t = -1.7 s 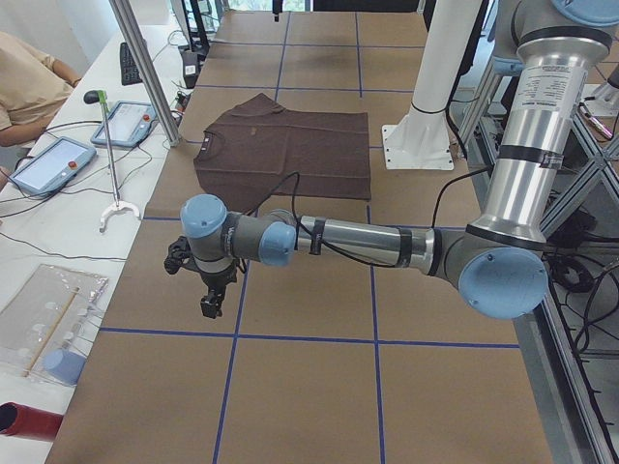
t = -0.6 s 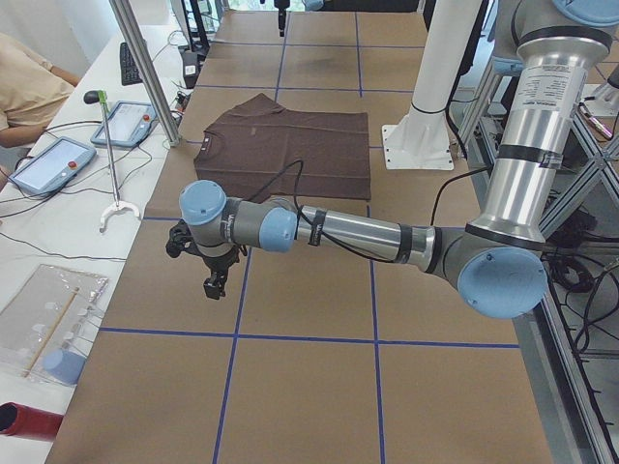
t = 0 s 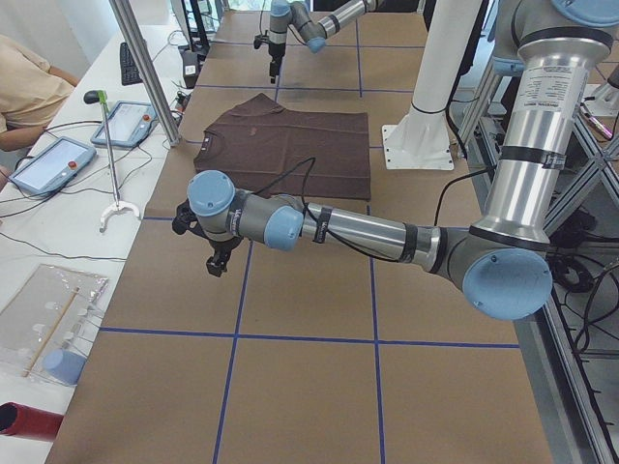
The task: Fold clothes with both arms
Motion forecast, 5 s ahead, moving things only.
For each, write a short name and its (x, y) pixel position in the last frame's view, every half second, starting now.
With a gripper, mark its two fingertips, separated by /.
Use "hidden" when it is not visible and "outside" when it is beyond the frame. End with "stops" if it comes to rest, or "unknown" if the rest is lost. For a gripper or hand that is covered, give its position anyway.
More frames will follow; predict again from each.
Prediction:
robot's left gripper: (223, 269)/(239, 239) (224, 269)/(240, 239) (227, 274)/(244, 244) (229, 275)/(245, 245) (231, 277)/(247, 247) (235, 278)/(251, 248) (236, 279)/(252, 249) (234, 276)/(251, 246) (233, 263)/(248, 234) (240, 234)/(246, 208) (240, 220)/(243, 200)
robot's right gripper: (272, 84)/(276, 76) (259, 87)/(264, 79) (260, 91)/(265, 83) (261, 95)/(266, 88) (263, 95)/(263, 93) (260, 95)/(260, 95) (255, 100)/(256, 100) (249, 114)/(250, 114) (247, 120)/(249, 118) (245, 109)/(254, 102) (248, 89)/(257, 83)

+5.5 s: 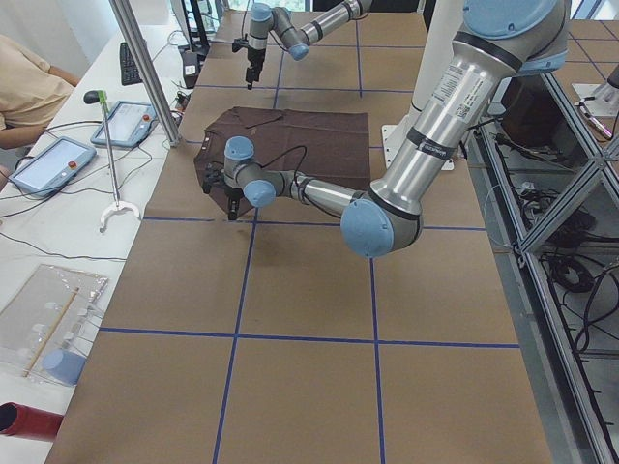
robot's left gripper: (232, 220)/(234, 204) (236, 221)/(238, 207) (237, 220)/(238, 210) (236, 220)/(237, 211) (236, 213)/(236, 211) (234, 195)/(234, 195) (243, 174)/(243, 173) (242, 169)/(242, 162) (257, 160)/(257, 145) (271, 158)/(272, 142) (271, 158)/(272, 142)
robot's right gripper: (251, 89)/(257, 82) (251, 89)/(257, 82) (251, 89)/(257, 82) (251, 89)/(257, 82) (251, 89)/(258, 82) (251, 89)/(258, 82) (252, 89)/(258, 82) (252, 90)/(259, 83) (274, 102)/(281, 96) (320, 106)/(330, 101) (343, 109)/(355, 102)

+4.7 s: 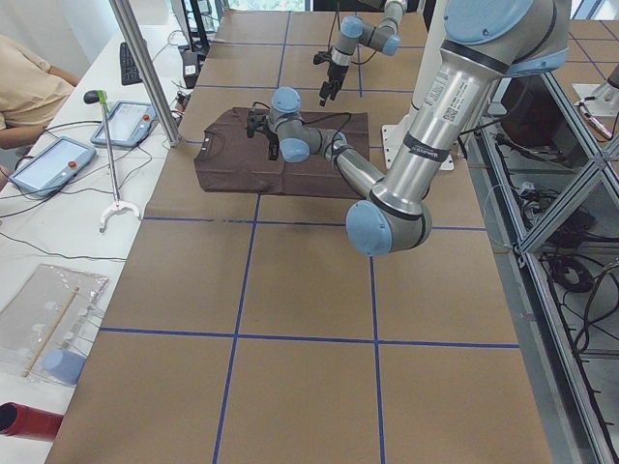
robot's left gripper: (271, 158)/(273, 142) (270, 158)/(272, 142) (269, 159)/(271, 143) (269, 160)/(270, 144) (268, 160)/(270, 143) (269, 161)/(270, 145) (288, 164)/(288, 147) (340, 181)/(336, 166) (370, 193)/(364, 179) (372, 198)/(366, 186) (371, 199)/(367, 189)
robot's right gripper: (331, 106)/(341, 99) (350, 112)/(361, 105) (361, 116)/(370, 109) (361, 117)/(370, 110) (361, 118)/(369, 112) (364, 115)/(364, 115) (361, 112)/(361, 111) stops

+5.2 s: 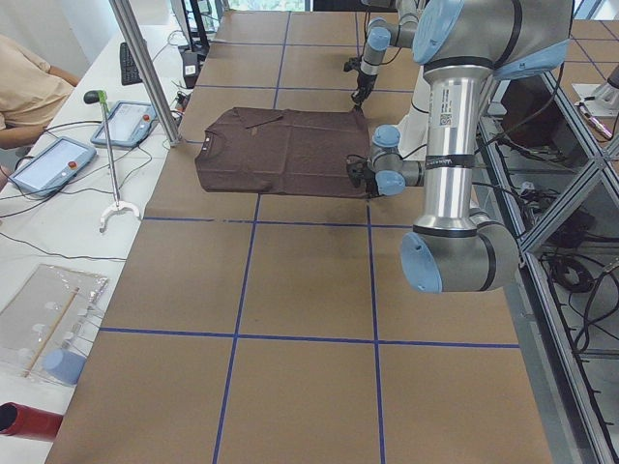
dark brown T-shirt: (284, 153) (285, 150) (285, 150) (285, 151) (278, 153) (267, 154) stops
robot's left gripper: (370, 196)/(368, 190) (371, 178)/(371, 177) (389, 154)/(389, 154) (358, 149)/(357, 149) (293, 163)/(292, 162) (261, 173)/(260, 173) (247, 181)/(247, 181) (240, 180)/(240, 178) (238, 183)/(237, 177) (243, 178)/(242, 171) (244, 179)/(242, 172)
robot's right gripper: (358, 109)/(358, 109) (358, 106)/(358, 106) (366, 91)/(367, 91) (342, 90)/(342, 90) (296, 94)/(297, 94) (260, 97)/(260, 97) (251, 106)/(251, 106) (247, 110)/(251, 107) (244, 107)/(255, 101) (279, 104)/(292, 100) (298, 112)/(310, 108)

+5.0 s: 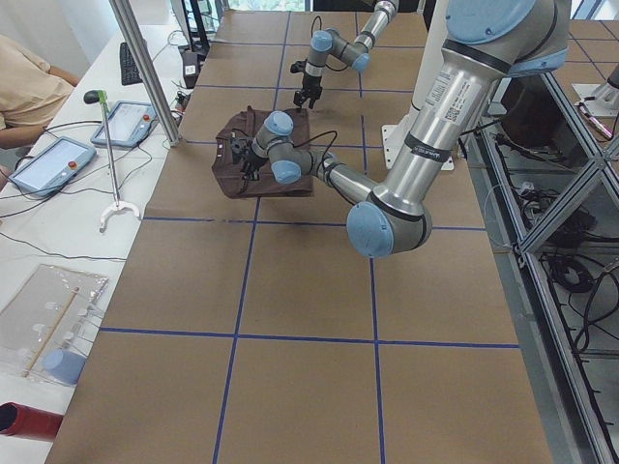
dark brown T-shirt: (264, 155) (264, 155) (273, 152) (299, 143) (325, 135) (336, 131) stops
robot's left gripper: (244, 179)/(242, 172) (244, 180)/(243, 173) (245, 183)/(243, 176) (245, 180)/(243, 173) (263, 157)/(261, 150) (301, 146)/(298, 139) (337, 159)/(333, 151) (344, 170)/(340, 163) (340, 174)/(335, 167) (335, 174)/(332, 169) (326, 175)/(326, 175)
robot's right gripper: (298, 111)/(310, 107) (301, 113)/(310, 110) (307, 111)/(307, 111) (324, 100)/(324, 100) (380, 92)/(380, 92) (373, 97)/(378, 94) (336, 91)/(347, 86) (329, 94)/(340, 89) stops

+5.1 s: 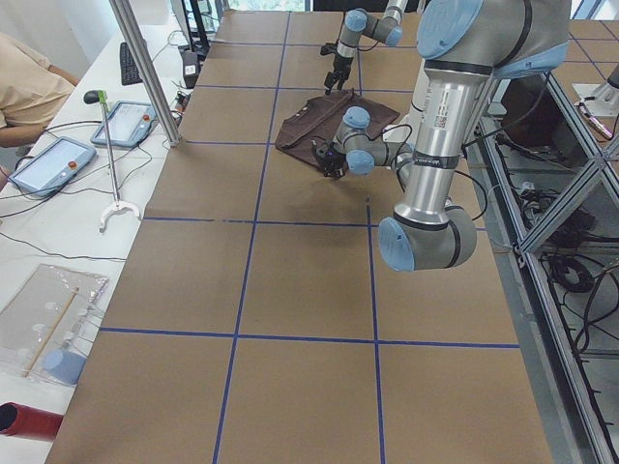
dark brown T-shirt: (336, 131) (336, 131) (336, 131) (336, 131) (334, 132) (331, 133) (318, 138) (295, 149) (284, 154) stops
robot's left gripper: (326, 175)/(326, 174) (335, 175)/(330, 167) (340, 178)/(335, 170) (341, 180)/(336, 173) (339, 175)/(338, 175) (336, 173)/(336, 173) (306, 180)/(306, 179) (249, 172)/(249, 172) (217, 169)/(217, 164) (254, 167)/(252, 157) (261, 172)/(259, 162)
robot's right gripper: (328, 95)/(339, 90) (328, 95)/(339, 90) (328, 95)/(339, 90) (328, 95)/(339, 90) (328, 96)/(339, 91) (328, 96)/(339, 91) (327, 96)/(338, 92) (327, 96)/(338, 91) (324, 99)/(335, 95) (318, 115)/(328, 109) (324, 132)/(327, 118)

